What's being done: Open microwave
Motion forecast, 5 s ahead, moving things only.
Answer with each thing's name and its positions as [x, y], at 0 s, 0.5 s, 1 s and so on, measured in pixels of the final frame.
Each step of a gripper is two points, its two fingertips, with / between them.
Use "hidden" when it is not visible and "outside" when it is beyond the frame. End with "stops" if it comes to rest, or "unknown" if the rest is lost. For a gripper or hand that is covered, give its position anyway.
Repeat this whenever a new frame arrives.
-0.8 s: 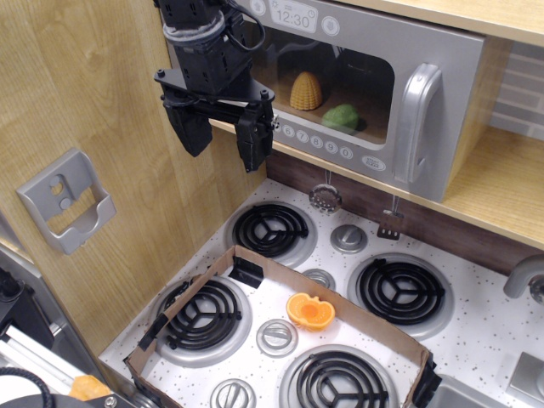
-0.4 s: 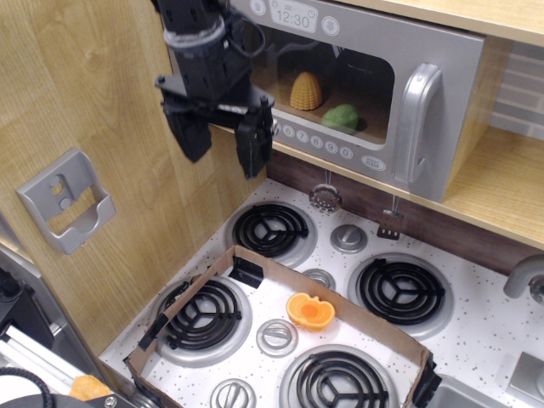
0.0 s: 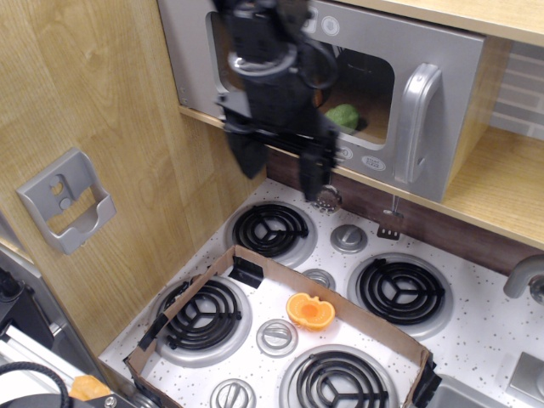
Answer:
gray microwave door: [310, 85] [310, 85] [310, 85] [310, 85] [309, 86] [302, 94] [295, 99] stops
black robot gripper: [250, 177]/[311, 200] [315, 152]/[380, 175] [357, 131]/[422, 151] [364, 129]/[423, 147] [382, 143]/[411, 152] [363, 159]/[391, 169] [334, 178]/[375, 192] [289, 217]/[361, 238] [348, 231]/[424, 267] [442, 217]/[511, 267] [457, 195]/[509, 246]

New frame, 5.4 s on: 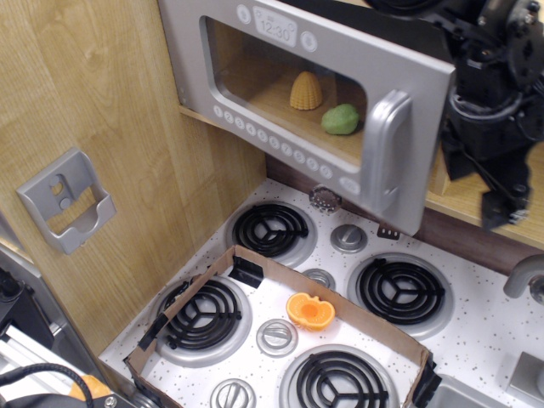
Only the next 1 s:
gray microwave door: [293, 100] [265, 117] [237, 134]
black robot gripper: [453, 179]/[489, 229] [388, 195]/[425, 244] [322, 211]/[361, 258]

